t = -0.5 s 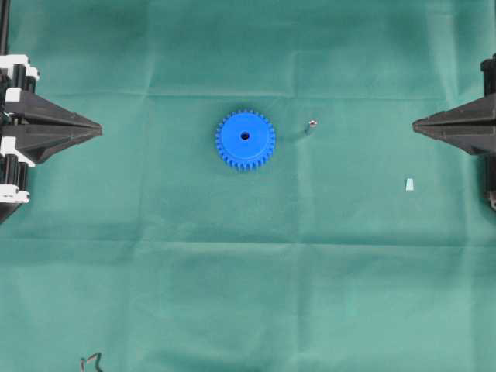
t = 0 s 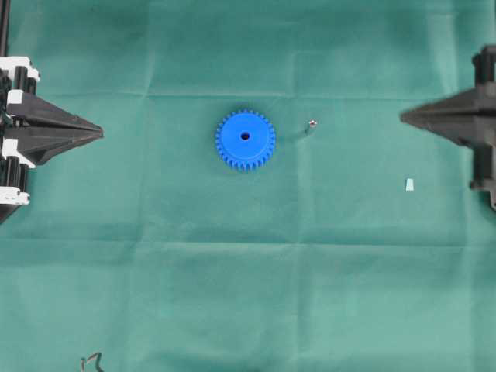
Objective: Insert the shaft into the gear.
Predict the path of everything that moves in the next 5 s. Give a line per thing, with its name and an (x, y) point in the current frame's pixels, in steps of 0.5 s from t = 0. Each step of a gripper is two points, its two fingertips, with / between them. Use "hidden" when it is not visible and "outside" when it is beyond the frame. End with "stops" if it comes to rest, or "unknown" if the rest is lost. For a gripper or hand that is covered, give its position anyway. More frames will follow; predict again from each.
small metal shaft: (312, 126) (312, 126) (312, 126) (312, 126) (312, 126) (301, 121) (284, 114) (266, 106) (247, 106) (247, 128) (247, 132)
robot's right gripper: (400, 123)/(400, 121) (331, 112)/(339, 72) (298, 133)/(308, 94) (294, 138)/(303, 107) (295, 130)/(297, 123) (301, 122)/(303, 114) (314, 106)/(316, 97) (252, 112)/(254, 102) (232, 112)/(234, 102) (232, 134)/(233, 126) (231, 140)/(233, 132)

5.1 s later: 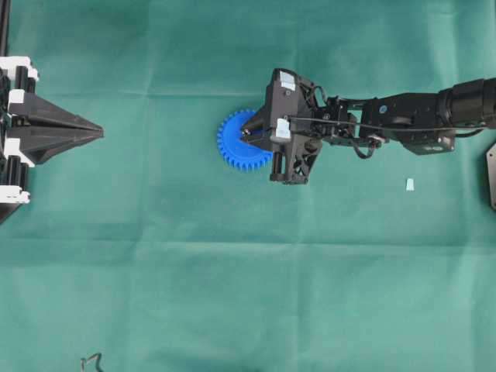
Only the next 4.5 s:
robot's right gripper: (231, 140)/(232, 132) (231, 141)/(233, 132) (227, 158)/(237, 113) (230, 153)/(239, 103) (250, 139)/(259, 83) (376, 131)/(381, 66) (460, 145)/(461, 79) stops

